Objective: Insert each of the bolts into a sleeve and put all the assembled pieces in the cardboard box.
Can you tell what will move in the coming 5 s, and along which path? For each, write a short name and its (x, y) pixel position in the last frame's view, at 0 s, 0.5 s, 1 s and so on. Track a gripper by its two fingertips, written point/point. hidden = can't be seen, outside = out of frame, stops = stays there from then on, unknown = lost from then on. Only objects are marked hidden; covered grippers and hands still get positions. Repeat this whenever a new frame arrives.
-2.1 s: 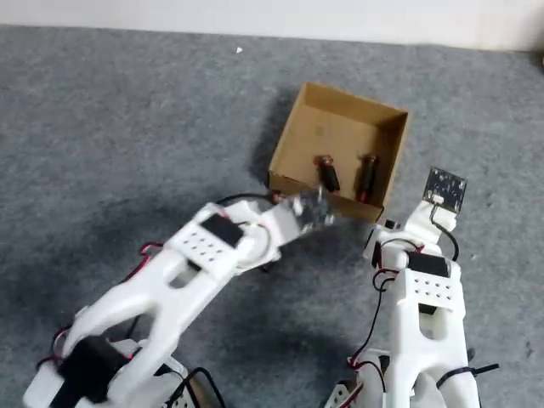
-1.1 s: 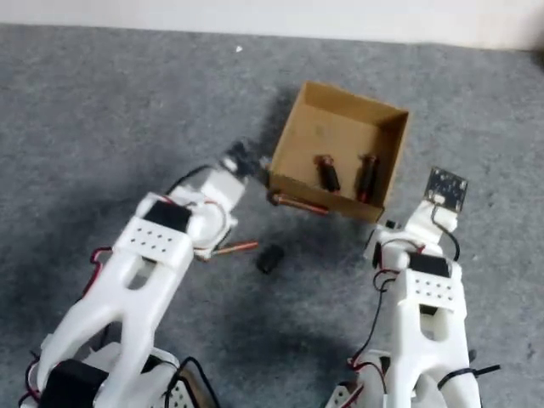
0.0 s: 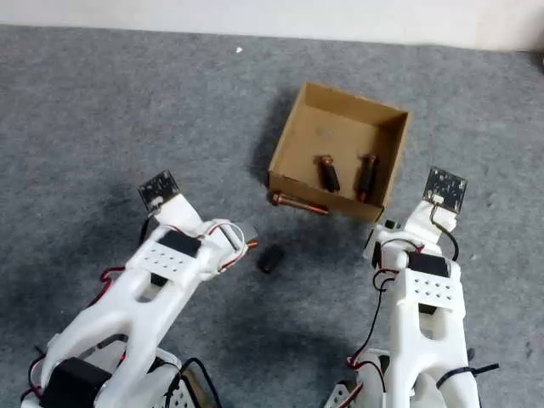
copper bolt: (228, 250) (228, 248) (218, 258) (210, 253) (202, 225) (206, 201) (208, 185) (201, 179) (206, 182) (230, 193) (244, 199)
black sleeve: (390, 228) (390, 228) (390, 228) (390, 228) (390, 228) (382, 227) (354, 219) (308, 208) (273, 212) (262, 219) (268, 223)
left gripper: (207, 249)/(253, 229) (200, 256)/(228, 239) (200, 253)/(212, 245) (194, 243)/(204, 236) (187, 210)/(200, 204) (189, 183)/(204, 178) (188, 166)/(204, 160) (177, 161)/(195, 154) (181, 165)/(200, 158) (207, 175)/(229, 170) (221, 182)/(243, 177)
right gripper: (382, 231)/(399, 235) (382, 231)/(399, 235) (382, 231)/(399, 235) (382, 231)/(399, 235) (382, 231)/(399, 235) (374, 231)/(390, 233) (346, 225)/(363, 224) (298, 215)/(316, 209) (263, 216)/(282, 206) (252, 223)/(272, 210) (256, 226)/(276, 213)

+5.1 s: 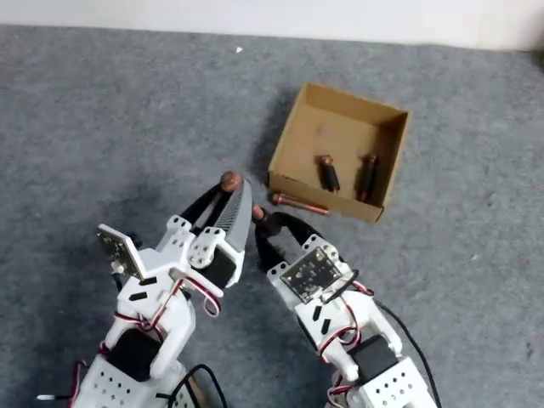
copper bolt: (246, 201) (260, 214) (271, 223) (311, 209) (342, 190) (344, 165) hidden hidden (354, 176) stops
black sleeve: (269, 224) (270, 226) (272, 226) (311, 214) (342, 194) (344, 165) hidden hidden (354, 172) stops
left gripper: (224, 183)/(246, 178) (241, 196)/(264, 196) (249, 219)/(286, 225) (219, 196)/(238, 199) (196, 177)/(200, 178) (196, 177)/(200, 178) (176, 174)/(180, 175) (158, 171)/(162, 172) (150, 170)/(154, 171) (158, 173)/(163, 174) (178, 179)/(183, 180)
right gripper: (257, 227)/(276, 213) (259, 227)/(278, 214) (264, 224)/(283, 210) (301, 214)/(321, 205) (330, 197)/(351, 192) (335, 171)/(353, 167) (338, 174)/(357, 169) (315, 203)/(335, 197) (278, 242)/(297, 236) (281, 245)/(300, 241) (312, 225)/(330, 223)

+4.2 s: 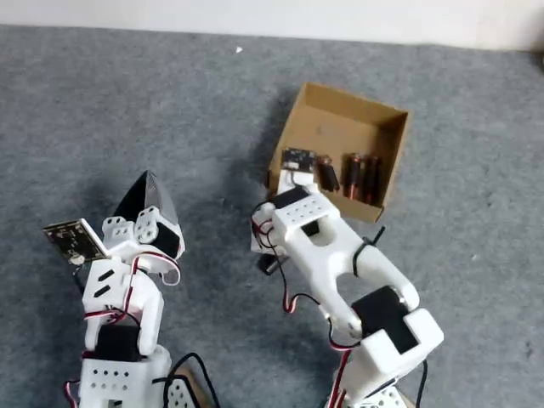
black sleeve: (272, 261) hidden hidden hidden hidden hidden (321, 247) hidden hidden hidden hidden
left gripper: (146, 170)/(150, 171) (166, 176)/(171, 177) (186, 182)/(191, 182) (207, 189)/(214, 190) (223, 202)/(238, 202) (215, 199)/(230, 198) (209, 197)/(224, 196) (209, 197)/(224, 196) (209, 197)/(224, 196) (217, 201)/(225, 201) (223, 215)/(237, 209)
right gripper: (263, 258)/(282, 252) (294, 237)/(312, 234) (325, 216)/(342, 216) (353, 199)/(369, 202) (357, 206)/(373, 208) (323, 236)/(339, 231) (316, 239)/(332, 233) (306, 240)/(322, 234) (322, 223)/(338, 218) (342, 209)/(358, 207) (360, 203)/(376, 204)

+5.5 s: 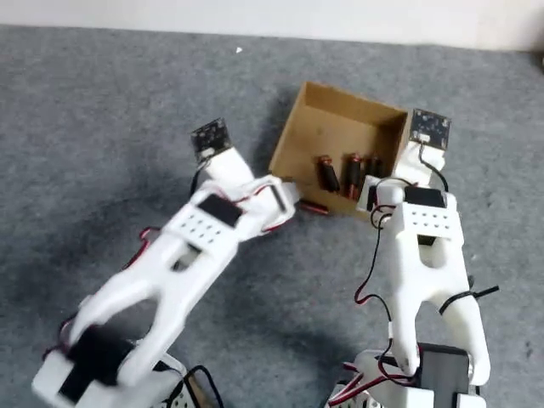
copper bolt: (299, 203) (299, 203) (300, 202) (293, 206) (281, 205) (273, 204) (268, 205) (258, 195) (251, 198) (247, 198) (256, 204)
black sleeve: hidden hidden hidden hidden hidden hidden (343, 201) (340, 200) (324, 207) (311, 207) (292, 208)
left gripper: (261, 197)/(294, 184) (274, 204)/(304, 191) (276, 204)/(301, 187) (278, 199)/(292, 191) (272, 196)/(283, 191) (263, 193)/(275, 188) (255, 190)/(269, 184) (246, 179)/(262, 174) (239, 180)/(254, 177) (233, 181)/(251, 178) (240, 187)/(261, 186)
right gripper: (379, 197)/(395, 201) (381, 195)/(397, 198) (384, 195)/(400, 199) (384, 196)/(400, 199) (382, 194)/(399, 197) (367, 197)/(385, 198) (333, 207)/(352, 204) (331, 207)/(349, 203) (312, 212)/(333, 207) (299, 211)/(320, 202) (281, 210)/(301, 198)

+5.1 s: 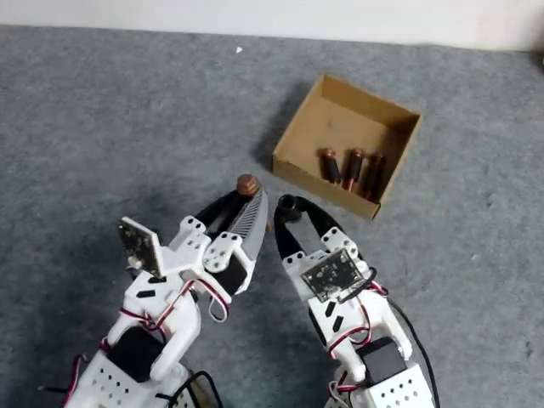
copper bolt: (258, 205) (258, 196) (260, 196) (260, 198) (263, 205) (270, 218) (271, 222) (276, 224) (284, 219) (305, 210) (324, 180)
black sleeve: (288, 208) (288, 208) (280, 218) (279, 219) (279, 220) (278, 222) (277, 224) (276, 224) (285, 219) (306, 211) (324, 182)
left gripper: (241, 189)/(263, 188) (235, 182)/(259, 178) (238, 183)/(261, 178) (238, 184)/(262, 180) (242, 191)/(267, 189) (252, 205)/(276, 202) (253, 212)/(279, 213) (251, 217)/(280, 225) (232, 206)/(237, 213) (187, 197)/(192, 199) (179, 211)/(183, 212)
right gripper: (277, 210)/(297, 197) (275, 212)/(296, 197) (267, 220)/(286, 206) (266, 221)/(285, 207) (266, 222)/(284, 208) (265, 223)/(284, 208) (265, 223)/(283, 209) (266, 222)/(286, 206) (274, 218)/(294, 203) (294, 210)/(316, 199) (312, 183)/(334, 176)

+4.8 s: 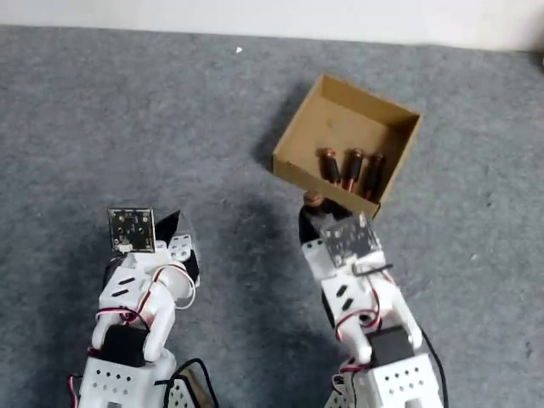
copper bolt: (314, 207) (338, 141) hidden (343, 171) stops
black sleeve: (314, 207) (338, 144) hidden (342, 167) stops
copper bolt with black sleeve: (332, 167) (332, 167) (332, 167) (319, 169) stops
left gripper: (179, 210)/(183, 212) (179, 212)/(183, 213) (179, 212)/(183, 213) (179, 212)/(183, 213) (179, 212)/(183, 213) (179, 212)/(183, 213) (179, 212)/(183, 213) (178, 226)/(182, 228) (170, 241)/(175, 243) (161, 256)/(166, 257) (156, 265)/(161, 266)
right gripper: (303, 207)/(325, 199) (326, 148)/(348, 141) (331, 154)/(352, 150) (336, 169)/(350, 165) (339, 190)/(349, 187) (343, 201)/(349, 201) (342, 205)/(347, 204) (336, 247)/(341, 245) (334, 256)/(339, 255) stops

